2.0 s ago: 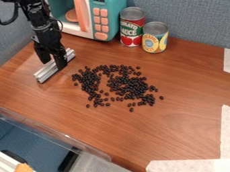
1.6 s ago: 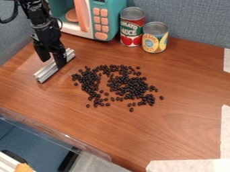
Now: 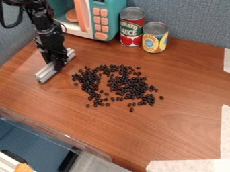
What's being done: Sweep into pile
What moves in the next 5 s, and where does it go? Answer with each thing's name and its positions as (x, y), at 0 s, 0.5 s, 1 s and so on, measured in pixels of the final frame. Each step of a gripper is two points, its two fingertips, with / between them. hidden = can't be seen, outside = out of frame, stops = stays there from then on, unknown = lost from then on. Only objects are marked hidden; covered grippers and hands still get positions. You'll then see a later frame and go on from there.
silver aluminum bar: (56, 66) (78, 74) (97, 81) (109, 83) (97, 73) (85, 63) (82, 60) (86, 58) (113, 64) (127, 70) (129, 75)
black beans: (116, 85) (118, 86) (124, 89) (130, 91) (130, 91) (130, 91) (130, 91) (130, 91) (131, 92) (132, 92) (132, 94)
black robot gripper: (50, 65)/(59, 69) (72, 74)/(82, 79) (91, 80)/(101, 85) (103, 83)/(113, 87) (91, 73)/(101, 77) (79, 62)/(89, 67) (76, 59)/(85, 64) (81, 57)/(89, 62) (108, 64)/(115, 69) (123, 69)/(130, 75) (126, 74)/(132, 80)

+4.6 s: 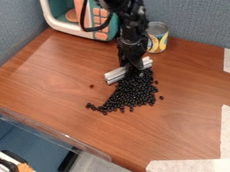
silver aluminum bar: (129, 71) (128, 74) (122, 70) (99, 62) (68, 69) (69, 82) (70, 95) (84, 103) (106, 109) (114, 107) (120, 106)
black beans: (132, 92) (132, 94) (133, 97) (133, 97) (133, 97) (133, 97) (133, 97) (135, 97) (137, 98) (139, 99) (141, 99)
black robot gripper: (125, 69)/(131, 76) (125, 73)/(131, 80) (118, 69)/(124, 76) (95, 61)/(102, 67) (63, 68)/(71, 74) (63, 81)/(73, 86) (63, 95)/(74, 99) (77, 104)/(89, 106) (100, 109)/(113, 110) (107, 109)/(121, 107) (113, 108)/(127, 105)

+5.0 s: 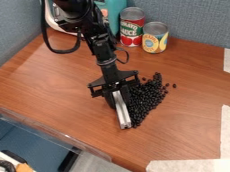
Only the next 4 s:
silver aluminum bar: (120, 106) (104, 97) (87, 82) (86, 77) (102, 77) (115, 86) (107, 73) (87, 71) (81, 75)
black robot gripper: (113, 108)/(127, 105) (97, 98)/(112, 96) (81, 83)/(94, 83) (80, 78)/(91, 81) (96, 76)/(105, 81) (109, 86)/(120, 91) (101, 72)/(111, 76) (81, 70)/(91, 75) (75, 74)/(85, 79)

